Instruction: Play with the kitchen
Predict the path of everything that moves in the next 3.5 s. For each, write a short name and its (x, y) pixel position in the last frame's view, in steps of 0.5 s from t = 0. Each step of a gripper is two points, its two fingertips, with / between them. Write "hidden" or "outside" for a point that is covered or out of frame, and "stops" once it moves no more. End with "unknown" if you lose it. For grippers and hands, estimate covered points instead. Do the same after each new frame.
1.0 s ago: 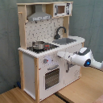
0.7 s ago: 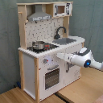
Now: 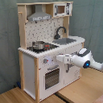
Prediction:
gripper: (60, 55)/(60, 55) (59, 55)/(59, 55) (59, 55)/(59, 55) (58, 56)/(61, 55) (56, 56)/(62, 54) (56, 56)/(63, 55) (58, 56)/(64, 55) (59, 56)/(66, 55)

